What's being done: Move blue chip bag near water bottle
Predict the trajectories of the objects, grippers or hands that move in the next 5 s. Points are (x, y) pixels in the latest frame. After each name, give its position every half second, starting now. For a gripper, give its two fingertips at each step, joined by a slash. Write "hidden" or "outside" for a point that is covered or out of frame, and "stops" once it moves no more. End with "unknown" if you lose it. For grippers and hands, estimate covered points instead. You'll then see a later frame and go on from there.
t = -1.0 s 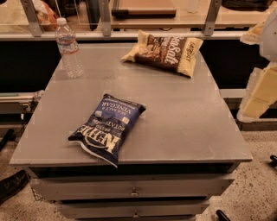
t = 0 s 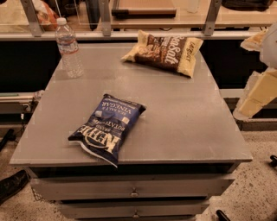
blue chip bag: (108, 127) (108, 127) (108, 127) (108, 127) (108, 127) (108, 127) (108, 127) (106, 129) (105, 129) (105, 128) (115, 117)
robot gripper with yellow fingers: (238, 116)/(242, 45) (225, 116)/(233, 52) (200, 122)/(209, 69) (174, 134)/(185, 82) (142, 150)/(157, 93) (116, 154)/(136, 97) (99, 151)/(122, 97) (98, 140)/(115, 101) (99, 133)/(112, 103) (100, 132)/(112, 104) (110, 119)/(122, 93)

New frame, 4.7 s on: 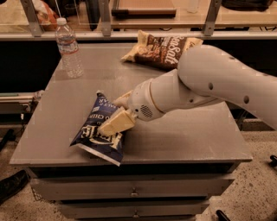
blue chip bag: (106, 127) (119, 112) (132, 96) (121, 89) (111, 84) (103, 80) (97, 77) (95, 75) (94, 74) stops
robot gripper with yellow fingers: (100, 131)/(113, 104) (115, 114)/(127, 87) (130, 96)/(141, 70) (119, 89)/(132, 65) (110, 83)/(124, 63) (101, 78)/(116, 61) (96, 75)/(110, 59) (93, 73)/(108, 58) (92, 73)/(107, 58) (92, 75)/(112, 54) (94, 79)/(125, 44)

